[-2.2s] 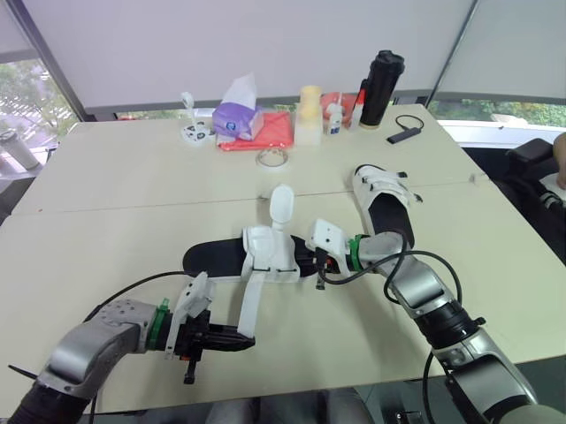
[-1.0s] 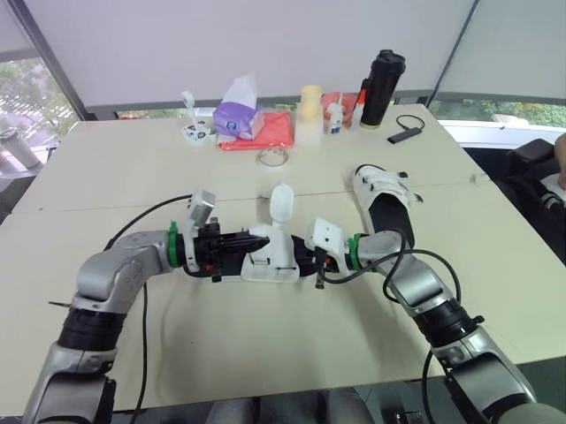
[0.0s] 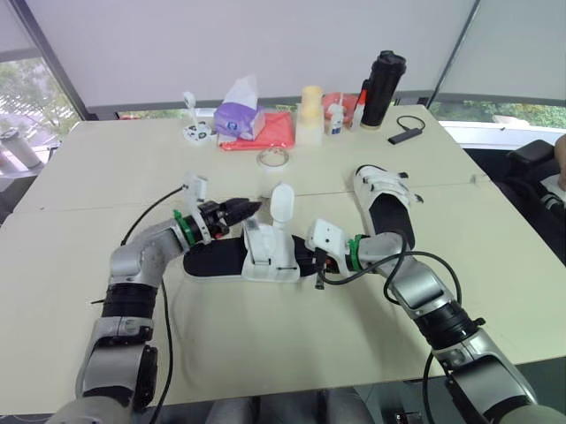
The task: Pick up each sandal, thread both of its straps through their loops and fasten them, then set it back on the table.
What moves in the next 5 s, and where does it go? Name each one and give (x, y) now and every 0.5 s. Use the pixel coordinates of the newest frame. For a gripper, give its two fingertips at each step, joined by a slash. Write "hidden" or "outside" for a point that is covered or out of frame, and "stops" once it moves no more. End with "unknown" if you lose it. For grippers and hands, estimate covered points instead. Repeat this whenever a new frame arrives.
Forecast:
left gripper: (263, 203)/(252, 201) (254, 209)/(249, 208) (256, 206)/(252, 205) (262, 199)/(259, 197) (270, 192)/(268, 189) (272, 192)/(270, 189) (270, 195)/(268, 192) (268, 197)/(265, 194) (265, 210)/(262, 208) (260, 211)/(255, 218) (257, 190)/(251, 197)

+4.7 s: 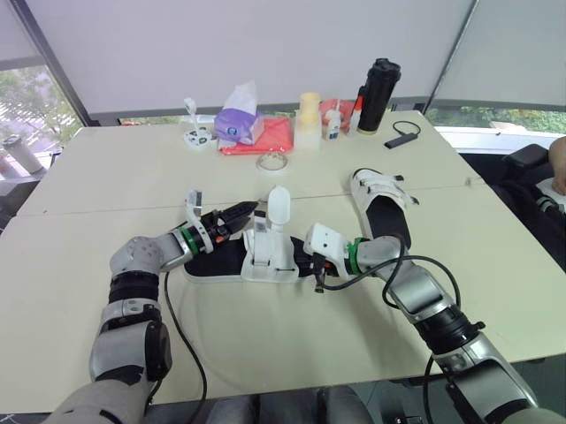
left gripper: (258, 203)/(251, 217) (256, 178)/(250, 179) (267, 216)/(262, 219) (252, 219)/(247, 222) (243, 221)/(238, 222) (259, 212)/(250, 213) (275, 202)/(261, 203) (292, 202)/(277, 202) (305, 204)/(294, 204) (309, 178)/(303, 178) (304, 163)/(300, 162)

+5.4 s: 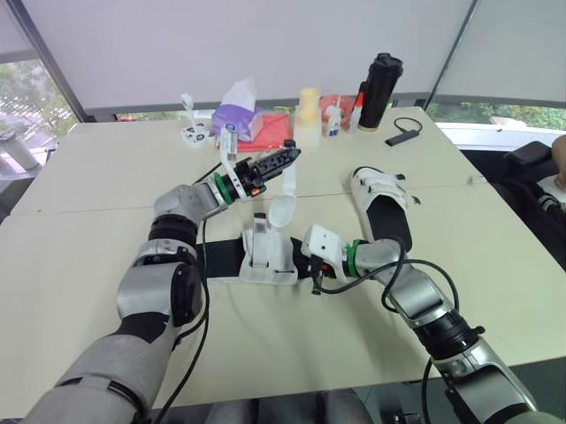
left gripper: (301, 151)/(297, 149) (299, 192)/(296, 189) (297, 233)/(294, 229) (294, 275)/(293, 269) (276, 320)/(280, 283) (280, 320)/(275, 285) (291, 306)/(280, 286) (296, 301)/(290, 292) (295, 272)/(292, 270) (289, 234)/(286, 232) (291, 237)/(288, 235)

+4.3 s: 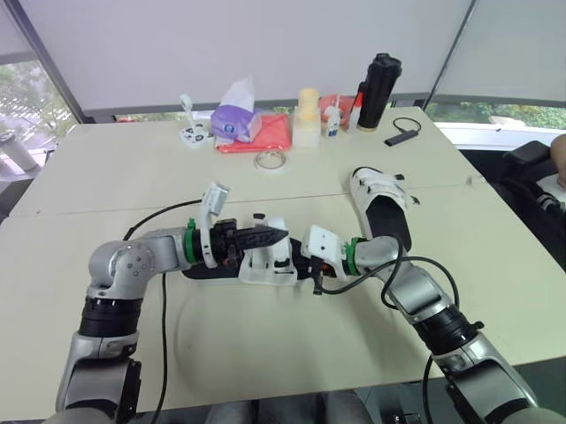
left gripper: (288, 233)/(286, 231) (290, 236)/(288, 234) (293, 238)/(291, 236) (300, 240)/(297, 238) (300, 245)/(297, 242) (299, 241)/(296, 238) (296, 247)/(294, 244) (295, 254)/(292, 250) (293, 265)/(289, 256) (291, 284)/(284, 259) (283, 271)/(280, 243)

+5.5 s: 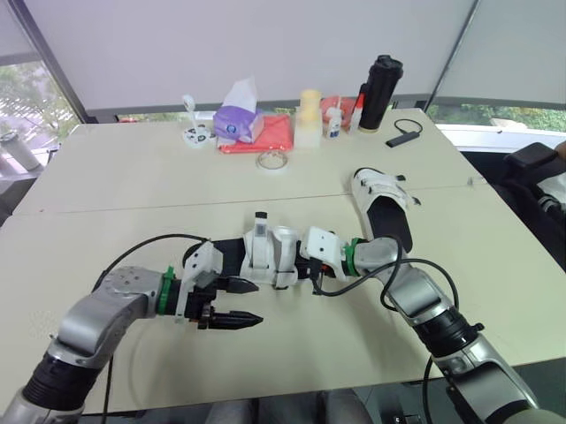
left gripper: (264, 320)/(259, 288) (282, 316)/(274, 287) (289, 310)/(279, 284) (292, 306)/(281, 280) (301, 306)/(288, 279) (287, 320)/(281, 308) (282, 313)/(280, 308) (287, 287)/(285, 282) (293, 253)/(290, 250) (299, 253)/(295, 249) (303, 248)/(300, 245)

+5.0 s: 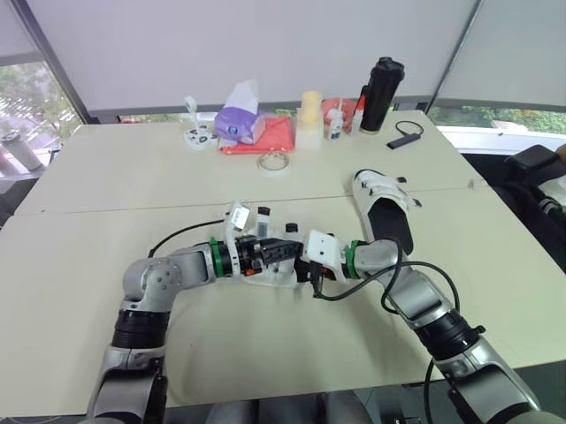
left gripper: (303, 248)/(300, 245) (294, 191)/(285, 193) (297, 222)/(284, 210) (298, 237)/(285, 216) (288, 234)/(277, 211) (293, 231)/(284, 206) (297, 235)/(289, 213) (300, 239)/(294, 219) (297, 233)/(295, 225) (291, 223)/(290, 219) (287, 218)/(286, 213)

